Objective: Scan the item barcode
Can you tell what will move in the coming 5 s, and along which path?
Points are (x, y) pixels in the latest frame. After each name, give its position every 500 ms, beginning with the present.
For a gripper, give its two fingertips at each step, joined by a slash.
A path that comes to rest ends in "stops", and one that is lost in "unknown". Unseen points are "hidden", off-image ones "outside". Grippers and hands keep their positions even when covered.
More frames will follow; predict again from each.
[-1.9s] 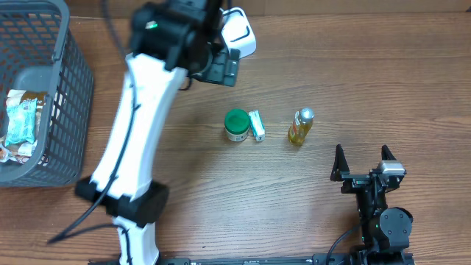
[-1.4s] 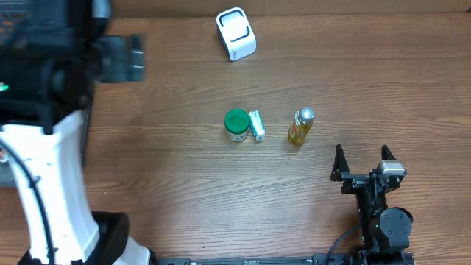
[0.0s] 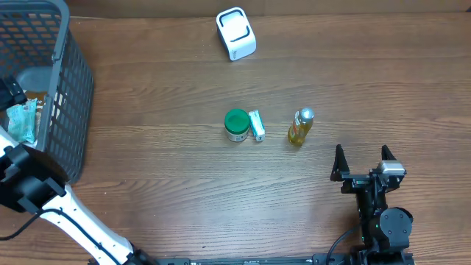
brown and white snack pouch: (21, 127) (21, 127) (21, 127) (21, 127) (19, 108) (24, 68) (54, 51) (149, 78) (169, 118) (169, 125) (169, 125)
teal packet: (21, 122) (21, 122) (21, 122) hidden (21, 121) hidden hidden hidden hidden hidden (162, 120)
robot's left gripper: outside/(24, 104) outside/(35, 111) (13, 137)/(48, 123) (27, 140)/(52, 130) (37, 127)/(40, 126) outside (61, 51)/(69, 49) (144, 85)/(150, 84) (163, 121)/(169, 120) (146, 127)/(180, 121) (151, 108)/(161, 107)

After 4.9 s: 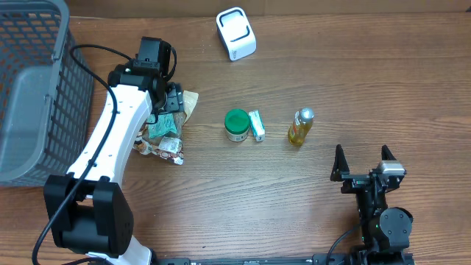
robot's left gripper: (144, 109)/(170, 105) (156, 128)/(156, 128) (161, 138)/(162, 138) (175, 129)/(177, 129) (164, 115)/(177, 113) (162, 119)/(174, 117) (164, 121)/(172, 119) (165, 118)/(165, 118) (159, 133)/(159, 133) (169, 128)/(169, 128) (166, 123)/(174, 123)

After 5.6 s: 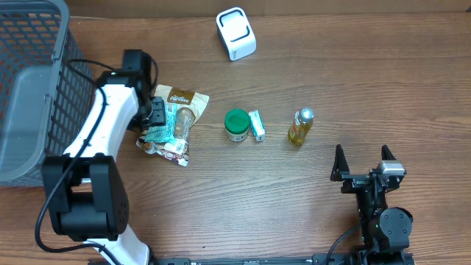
robot's left gripper: (137, 124)/(158, 121) (146, 127)/(163, 125) (156, 128)/(156, 128) (143, 116)/(143, 116) (151, 118)/(151, 118) (174, 122)/(174, 122) (175, 133)/(175, 133) (174, 134)/(174, 134) (182, 133)/(182, 133) (175, 100)/(175, 100) (124, 92)/(128, 91)

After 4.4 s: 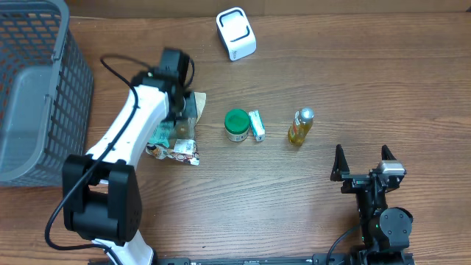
robot's left gripper: (180, 112)/(180, 112) (134, 91)/(136, 91) (100, 98)/(137, 91) stops
robot's right gripper: (340, 146)/(380, 146) (340, 146)/(380, 146) (340, 146)/(380, 146) (340, 146)/(380, 146) (340, 146)/(380, 146) (340, 146)/(380, 146) (340, 146)/(380, 146) (340, 146)/(380, 146) (340, 146)/(380, 146) (335, 146)/(374, 142) (364, 146)/(410, 142)

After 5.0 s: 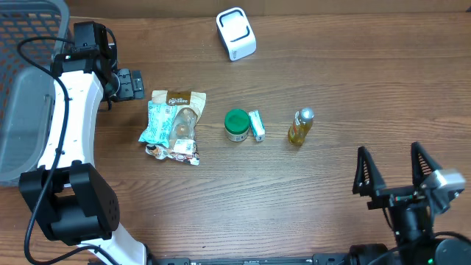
robot's right gripper: (364, 146)/(410, 142) (364, 113)/(412, 117) (329, 96)/(370, 101) (303, 107)/(341, 108) (299, 105)/(338, 109) (296, 114)/(329, 119) (288, 119)/(318, 121) (293, 121)/(314, 122) (296, 121)/(309, 122) stops

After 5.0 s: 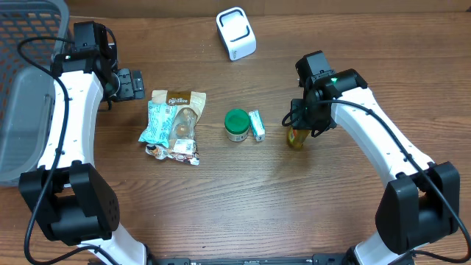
yellow liquid bottle with silver cap: (300, 130) (300, 131) (300, 123) (286, 144) (278, 157) (277, 157) (280, 152) (292, 122) (301, 78) (280, 49) (259, 20)
robot's right gripper: (297, 124)/(309, 125) (297, 125)/(310, 125) (304, 115)/(314, 117) (293, 149)/(297, 148) (292, 149)/(295, 148) (291, 149)/(295, 147) (291, 146)/(295, 144) (303, 111)/(311, 110) (305, 60)/(317, 59) (257, 27)/(268, 21) (242, 22)/(250, 16)

